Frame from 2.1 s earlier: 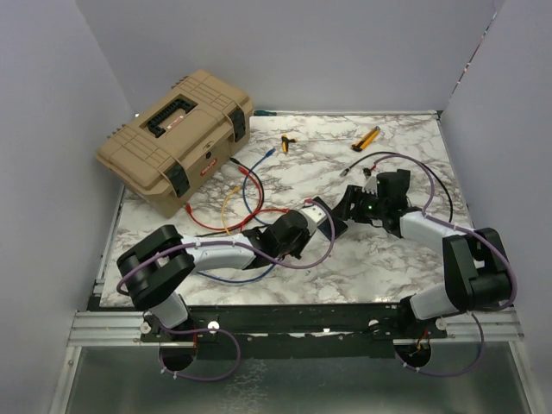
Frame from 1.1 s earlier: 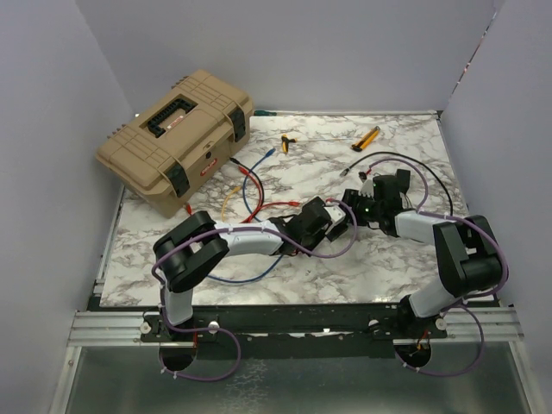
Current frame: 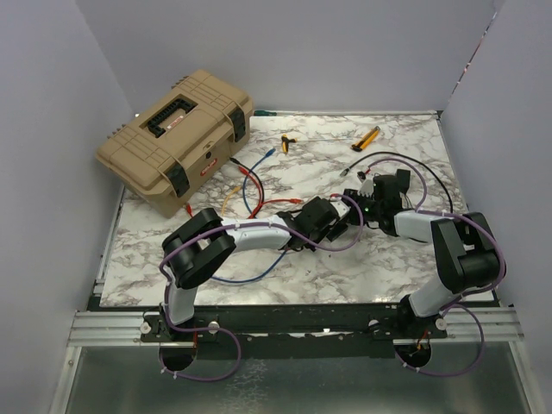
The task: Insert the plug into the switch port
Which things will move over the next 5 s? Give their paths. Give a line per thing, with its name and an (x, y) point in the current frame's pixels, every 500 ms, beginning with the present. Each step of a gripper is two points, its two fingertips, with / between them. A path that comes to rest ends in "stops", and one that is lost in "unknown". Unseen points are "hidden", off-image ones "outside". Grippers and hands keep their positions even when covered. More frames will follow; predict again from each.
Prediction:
black network switch: (329, 218) (329, 218) (328, 217) (324, 215) (321, 215) (317, 215) (314, 215) (309, 216) (304, 216) stops
long blue ethernet cable: (250, 254) (250, 254) (250, 254) (247, 255) (244, 257) (239, 259) (235, 261) (232, 262) stops
blue ethernet cable: (266, 190) (266, 190) (265, 190) (264, 190) (263, 190) (261, 191) (260, 192) (258, 193) stops
yellow ethernet cable: (254, 216) (254, 216) (253, 216) (252, 215) (251, 214) (249, 217) (247, 220) (244, 219) stops
red ethernet cable: (285, 225) (285, 225) (284, 224) (281, 222) (279, 221) (275, 221) (272, 221) (269, 221) stops
robot's left gripper: (313, 238)/(313, 238) (313, 237)/(314, 237) (313, 235)/(314, 236) (310, 232)/(311, 233) (310, 233)/(310, 233) (304, 234)/(304, 234) (301, 231)/(301, 231) (296, 233)/(297, 233) (288, 228)/(297, 234) (266, 213)/(293, 228) (251, 210)/(280, 220)
robot's right gripper: (327, 217)/(338, 218) (327, 217)/(337, 218) (326, 215)/(335, 216) (323, 214)/(331, 214) (321, 215)/(328, 214) (313, 216)/(320, 214) (309, 216)/(316, 213) (307, 220)/(317, 216) (325, 205)/(344, 203) (372, 184)/(397, 190) (377, 187)/(404, 195)

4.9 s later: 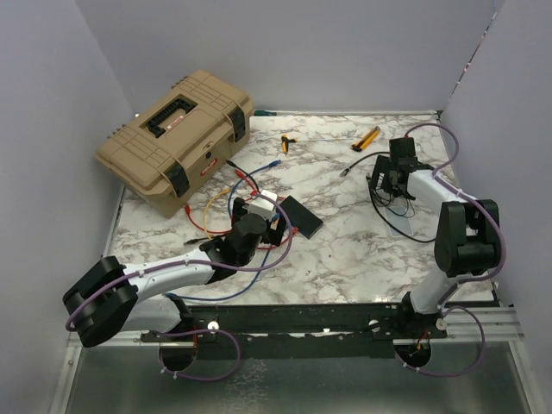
black power adapter with thin cord: (398, 186) (399, 186) (400, 186) (401, 179) (398, 153) (371, 159) (351, 161) (347, 191) (343, 221) (340, 240) (340, 240)
robot's right gripper: (377, 187)/(404, 195) (385, 190)/(412, 199) (391, 191)/(403, 195) (398, 178)/(399, 178) (404, 124)/(404, 124) (378, 107)/(378, 107) (357, 141)/(357, 141) (338, 191)/(338, 191) (342, 239)/(344, 239) (345, 231)/(361, 232) (359, 224)/(372, 225)

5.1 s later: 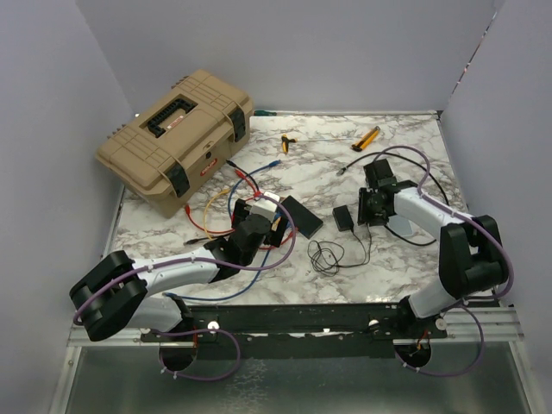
robot's left gripper: (251, 212)/(279, 223) (251, 212)/(279, 223) (251, 212)/(279, 223) (251, 212)/(279, 223) (252, 202)/(281, 209) (262, 196)/(289, 202) (265, 201)/(291, 208) (266, 201)/(292, 208) (268, 201)/(294, 209) (272, 200)/(297, 207) (273, 199)/(298, 208)
robot's right gripper: (361, 223)/(371, 224) (367, 221)/(372, 221) (369, 221)/(369, 221) (355, 210)/(355, 210) (332, 225)/(332, 225) (324, 238)/(324, 238) (321, 242)/(321, 242) (319, 237)/(320, 237) stops

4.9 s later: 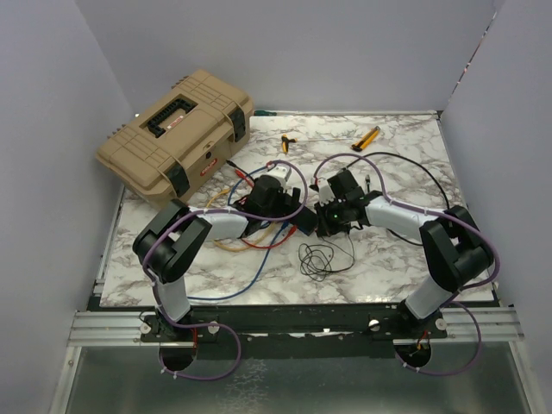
black power adapter with thin cord: (332, 242) (329, 242) (327, 242) (326, 242) (325, 242) (325, 242) (325, 242) (325, 242) (325, 242) (325, 242) (313, 244)
long blue ethernet cable: (228, 262) (225, 262) (224, 263) (223, 263) (223, 262) (224, 260) (225, 257) (226, 254) (226, 254) (226, 254) (220, 254)
robot's left gripper: (272, 200)/(297, 208) (270, 196)/(293, 206) (280, 199)/(299, 211) (277, 202)/(296, 212) (278, 205)/(297, 215) (278, 208)/(297, 218) (284, 194)/(305, 203) (275, 188)/(300, 197) (239, 175)/(270, 174) (212, 167)/(247, 170) (194, 173)/(230, 175)
robot's right gripper: (319, 234)/(319, 234) (313, 235)/(313, 235) (310, 235)/(310, 235) (307, 236)/(308, 236) (308, 237)/(308, 237) (308, 239)/(308, 239) (314, 230)/(315, 230) (317, 215)/(335, 207) (330, 219)/(359, 215) (328, 240)/(356, 238) (290, 246)/(313, 240)

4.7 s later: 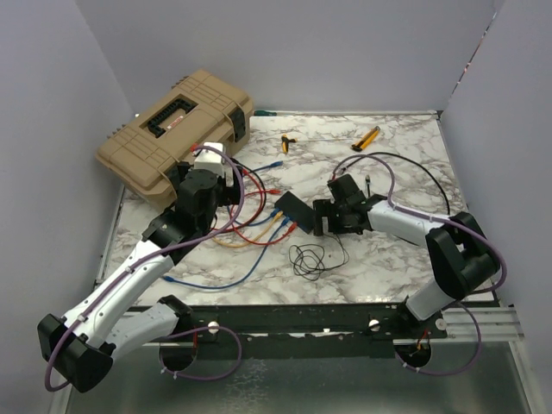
black network switch: (296, 212) (287, 216) (282, 218) (281, 221) stops
black power adapter with thin cord: (323, 243) (304, 245) (292, 247) (291, 256) (291, 263) stops
long blue ethernet cable: (226, 254) (215, 254) (208, 254) (204, 254) stops
yellow ethernet cable: (240, 217) (233, 216) (229, 216) stops
red ethernet cable: (262, 217) (253, 216) (247, 216) stops
red ethernet cable: (226, 201) (225, 201) (224, 201) (224, 201) (224, 201) (224, 201) (224, 201) (224, 201) (226, 198) (248, 173) (290, 160)
short black ethernet cable: (231, 200) (230, 200) (229, 199) (229, 199) (229, 199) (229, 199) (229, 199) (229, 199) (230, 199) (236, 190) (262, 181)
robot's left gripper: (203, 176)/(238, 180) (194, 174)/(230, 175) (193, 174)/(229, 175) (194, 174)/(229, 176) (202, 176)/(237, 179) (227, 175)/(256, 175) (242, 175)/(265, 168) (242, 177)/(254, 171) (249, 170)/(249, 170) (278, 130)/(279, 130) (359, 131)/(360, 131)
robot's right gripper: (314, 233)/(340, 231) (281, 253)/(302, 244) (311, 215)/(335, 211) (309, 223)/(325, 220) (302, 244)/(317, 240) (321, 224)/(341, 221) (333, 210)/(360, 211) (334, 205)/(360, 207) (334, 205)/(361, 207) (334, 205)/(361, 206) (345, 202)/(372, 208)

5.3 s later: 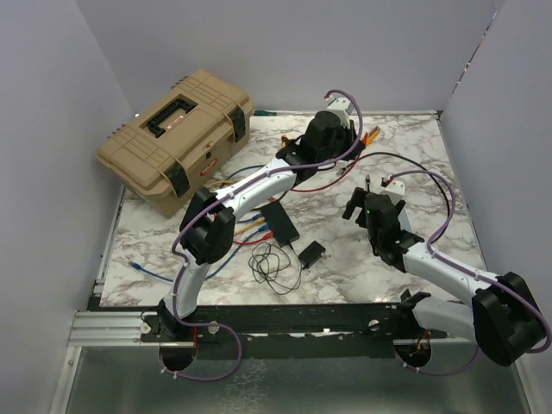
small light grey switch box: (398, 221) hidden hidden (387, 224) (383, 225) (380, 227) (380, 226) (380, 226) (380, 226) (383, 228) (388, 232)
red ethernet cable: (312, 171) (298, 187) (297, 189) (295, 190) (295, 190) (295, 190) (294, 190) (292, 191) stops
robot's left gripper: (361, 144)/(361, 145) (334, 185)/(334, 185) (327, 194)/(327, 194) (329, 194)/(329, 194) (327, 194)/(328, 194) (326, 193)/(326, 193) (324, 194)/(325, 194) (325, 194)/(325, 195) (324, 194)/(324, 195) stops
robot's right gripper: (350, 202)/(378, 210) (368, 202)/(396, 215) (397, 211)/(419, 231) (365, 200)/(384, 215) (358, 204)/(380, 215) (367, 237)/(390, 256) (381, 217)/(402, 237) (368, 186)/(389, 200) (349, 197)/(371, 205) (340, 221)/(363, 229) (372, 218)/(398, 234)

